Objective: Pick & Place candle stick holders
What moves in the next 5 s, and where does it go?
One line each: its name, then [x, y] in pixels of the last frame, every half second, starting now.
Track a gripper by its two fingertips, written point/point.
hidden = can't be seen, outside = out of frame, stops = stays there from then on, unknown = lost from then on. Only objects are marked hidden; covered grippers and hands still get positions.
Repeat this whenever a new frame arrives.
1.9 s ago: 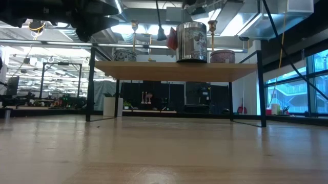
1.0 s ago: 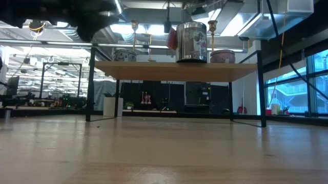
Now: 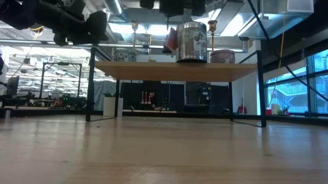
black long-stemmed candlestick holder: [168, 22] [170, 32] [168, 34] [168, 35] [169, 37] [170, 38] stops
robot's right gripper: [168, 15]/[169, 15] [168, 24]/[169, 24] [168, 27]/[168, 27] [168, 30]/[169, 30] [169, 32]/[170, 32] [170, 33]/[170, 33] [169, 34]/[170, 34] stops

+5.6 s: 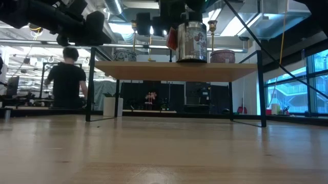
robot's left gripper: [104, 44]/[112, 42] [104, 42]/[112, 40] [104, 41]/[111, 39] [104, 41]/[111, 39] [104, 42]/[111, 39] [104, 41]/[111, 39] [103, 34]/[109, 32] [101, 28]/[107, 24] [101, 24]/[106, 21] [94, 6]/[97, 0] outside
robot's right gripper: [165, 35]/[173, 35] [164, 34]/[173, 33] [163, 32]/[173, 31] [163, 31]/[173, 31] [161, 31]/[175, 31] [158, 26]/[175, 26] [156, 22]/[173, 23] [153, 10]/[172, 12] outside outside outside

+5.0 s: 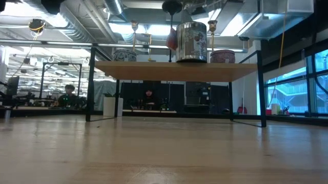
silver floral cylinder candle holder: [191, 42] [191, 42] [191, 42] [191, 42] [191, 42] [191, 42] [191, 42] [189, 43] [185, 43] [182, 44] [179, 44]
robot's left gripper: outside outside outside [94, 10]/outside [102, 15]/[101, 5] [110, 14]/[109, 3] [114, 14]/[113, 3] [114, 15]/[114, 4] [114, 15]/[114, 4] [116, 18]/[116, 8] [131, 36]/[132, 27]
robot's right gripper: outside outside outside outside outside [210, 29]/[210, 29] [206, 45]/[206, 45] [205, 47]/[205, 47] [202, 47]/[202, 47] [197, 44]/[197, 44] [189, 40]/[189, 40]

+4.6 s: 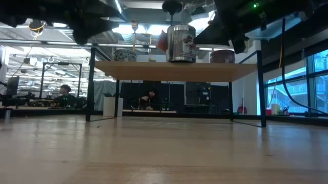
robot's left gripper: [118, 23]/[119, 13] [135, 34]/[137, 25] [134, 33]/[138, 27] [125, 28]/[130, 23] [132, 21]/[137, 17] [143, 20]/[147, 14] [163, 24]/[164, 23] [164, 31]/[164, 31] [164, 36]/[164, 36] stops
robot's right gripper: [195, 42]/[195, 42] [188, 41]/[188, 41] [190, 41]/[190, 41] [191, 39]/[191, 39] [191, 21]/[191, 21] [194, 23]/[194, 23] [198, 28]/[198, 28] [200, 30]/[200, 30] [195, 37]/[195, 37] [193, 36]/[194, 36] [189, 34]/[189, 34]

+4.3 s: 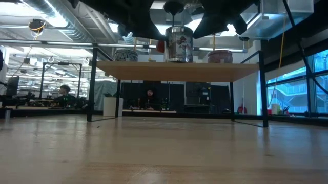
robot's left gripper: [164, 38]/[164, 38] [163, 39]/[164, 39] [163, 38]/[163, 38] [161, 38]/[161, 38] [163, 38]/[163, 38] [164, 38]/[164, 38] [164, 39]/[164, 39] [162, 40]/[162, 40] [152, 16]/[152, 16] outside outside
robot's right gripper: [195, 37]/[195, 37] [190, 34]/[190, 34] [189, 34]/[189, 34] [195, 39]/[195, 39] [195, 41]/[195, 41] [194, 40]/[194, 40] [194, 40]/[194, 40] [192, 43]/[192, 43] [190, 23]/[190, 23] [195, 0]/[195, 0] outside

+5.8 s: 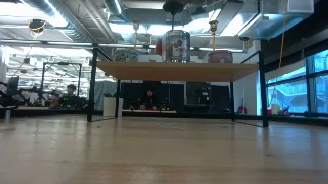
robot's right gripper: outside outside outside outside [248, 6]/[248, 6] [243, 33]/[243, 33] [250, 31]/[250, 31] [254, 37]/[254, 37] [252, 47]/[252, 47] [262, 40]/[262, 40] [272, 41]/[272, 41]

